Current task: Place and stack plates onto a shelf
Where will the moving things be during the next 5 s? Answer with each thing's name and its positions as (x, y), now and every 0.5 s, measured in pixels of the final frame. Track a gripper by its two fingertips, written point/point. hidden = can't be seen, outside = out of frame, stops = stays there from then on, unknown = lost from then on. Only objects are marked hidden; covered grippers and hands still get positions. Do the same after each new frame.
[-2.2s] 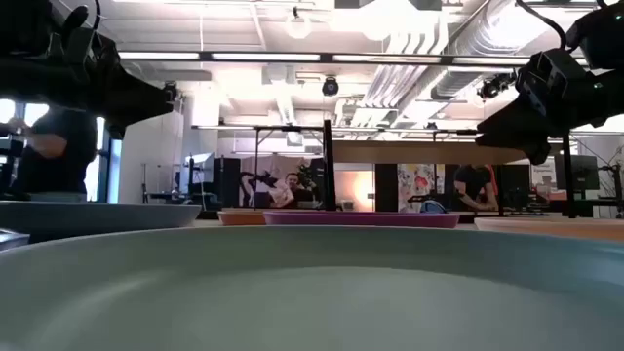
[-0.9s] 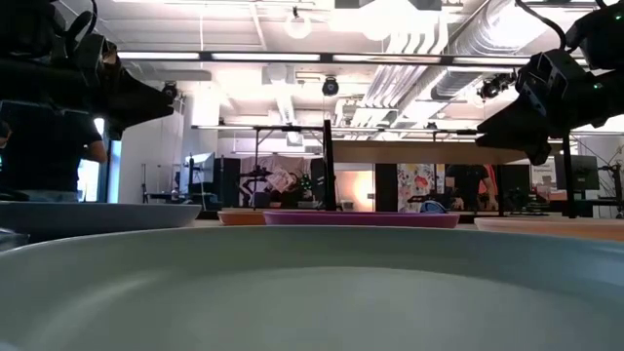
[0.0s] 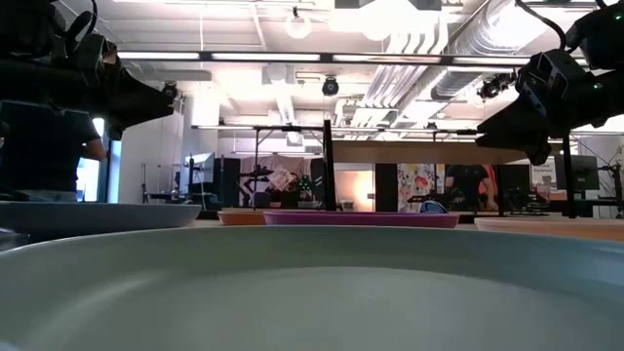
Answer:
robot's left gripper: (173, 111)/(173, 103) (173, 111)/(173, 103) (174, 104)/(174, 95) (160, 57)/(162, 45) (131, 16)/(131, 3) outside (191, 8)/outside (200, 33)/(204, 24) stops
robot's right gripper: (477, 133)/(476, 143) (477, 133)/(476, 143) (477, 133)/(476, 143) (473, 126)/(473, 137) (471, 43)/(467, 58) outside/(472, 14) (492, 43)/(498, 57) (543, 124)/(551, 130) (566, 173)/(570, 176) (579, 202)/(583, 201) (581, 214)/(586, 211)

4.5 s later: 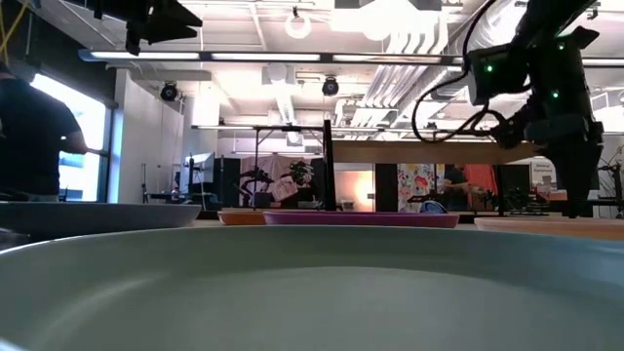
peach plate: (564, 230) (564, 230) (564, 230) (558, 222) (552, 212) (510, 143) (468, 95) (468, 106) (475, 126) (480, 132) (479, 134)
robot's right gripper: (579, 202)/(583, 201) (581, 214)/(586, 211) (598, 232)/(605, 228) (600, 233)/(600, 233) (573, 194)/(573, 194) (527, 122)/(527, 122) (493, 73)/(493, 73) (511, 94)/(511, 94) (515, 113)/(515, 113) (525, 135)/(525, 135) (520, 134)/(520, 134)

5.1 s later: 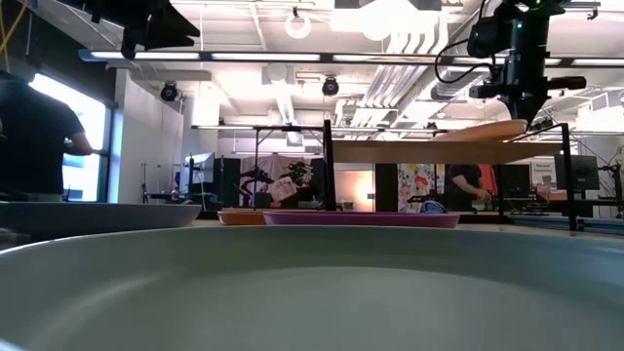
robot's left gripper: (196, 43)/(201, 35) (195, 45)/(200, 38) (193, 84)/(198, 76) (231, 45)/(234, 32) (226, 27)/(232, 12) (204, 86)/(214, 74) (183, 136)/(179, 132) (178, 182)/(171, 182) (174, 197)/(166, 197) (170, 213)/(161, 214) (176, 218)/(167, 218)
robot's right gripper: (521, 134)/(521, 134) (514, 133)/(525, 133) (479, 100)/(487, 105) (451, 64)/(457, 71) (448, 62)/(453, 69) (449, 62)/(453, 69) (453, 66)/(458, 73) (457, 68)/(461, 75) stops

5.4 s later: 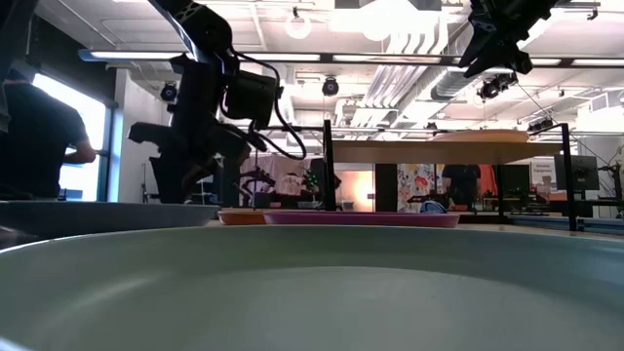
blue plate: (95, 219) (113, 205) (212, 137) (326, 50) (357, 18) (368, 32) (381, 59) (377, 67) (364, 69) (353, 74) (356, 72)
robot's left gripper: (170, 218)/(169, 218) (153, 204)/(153, 204) (219, 132)/(219, 132) (305, 45)/(305, 45) (315, 17)/(315, 17) (325, 55)/(325, 55) (335, 81)/(335, 81) (332, 87)/(332, 87) (312, 73)/(312, 73) stops
robot's right gripper: (459, 69)/(463, 76) (459, 69)/(463, 76) (465, 73)/(470, 80) (459, 69)/(463, 76) (457, 68)/(461, 75) (451, 33)/(454, 41) (450, 33)/(453, 41) (431, 10)/(432, 19) (412, 25)/(415, 36) (398, 52)/(403, 61) (394, 61)/(396, 63)

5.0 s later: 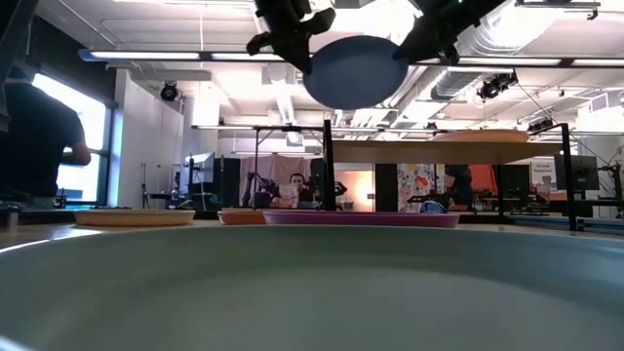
blue plate: (356, 72) (363, 75) (367, 74) (376, 81) (388, 96) (387, 118) (383, 132) stops
robot's left gripper: (309, 72)/(310, 72) (315, 73)/(317, 72) (323, 74)/(327, 71) (316, 59)/(325, 51) (301, 22)/(308, 13) (288, 10)/outside (283, 14)/(288, 4) (279, 17)/(284, 8) stops
robot's right gripper: (393, 60)/(396, 64) (399, 67)/(400, 68) (402, 70)/(402, 70) (415, 70)/(415, 70) (427, 87)/(427, 87) (424, 117)/(424, 117) (418, 134)/(418, 134) (415, 141)/(415, 141) (420, 143)/(420, 144) (418, 143)/(418, 143) (413, 141)/(420, 143)

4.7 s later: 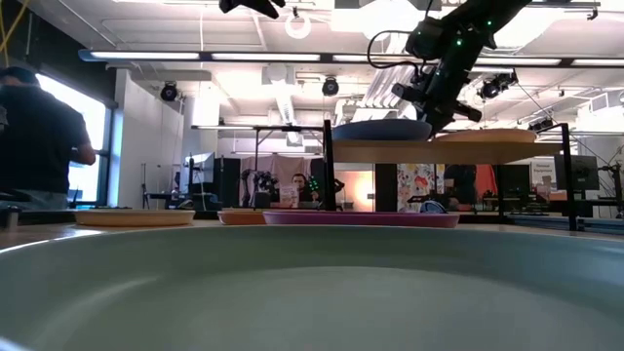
purple plate: (362, 220) (362, 220) (362, 220) (362, 220) (362, 220) (362, 220) (364, 217) (367, 214) (369, 214) (383, 211) (387, 147)
robot's left gripper: (278, 18)/(283, 9) (275, 20)/(280, 11) (251, 34)/(255, 25) (210, 68)/(212, 62) (175, 109)/(178, 106) (175, 114)/(180, 111) (182, 106)/(192, 101) (203, 92)/(214, 82) (210, 90)/(222, 80) stops
robot's right gripper: (417, 143)/(419, 143) (413, 131)/(420, 133) (414, 95)/(420, 99) (420, 79)/(426, 84) (439, 99)/(446, 105) (453, 154)/(461, 159) (439, 177)/(450, 185) (429, 209)/(440, 214) (431, 231)/(437, 234) (426, 218)/(426, 218) (423, 147)/(423, 147)

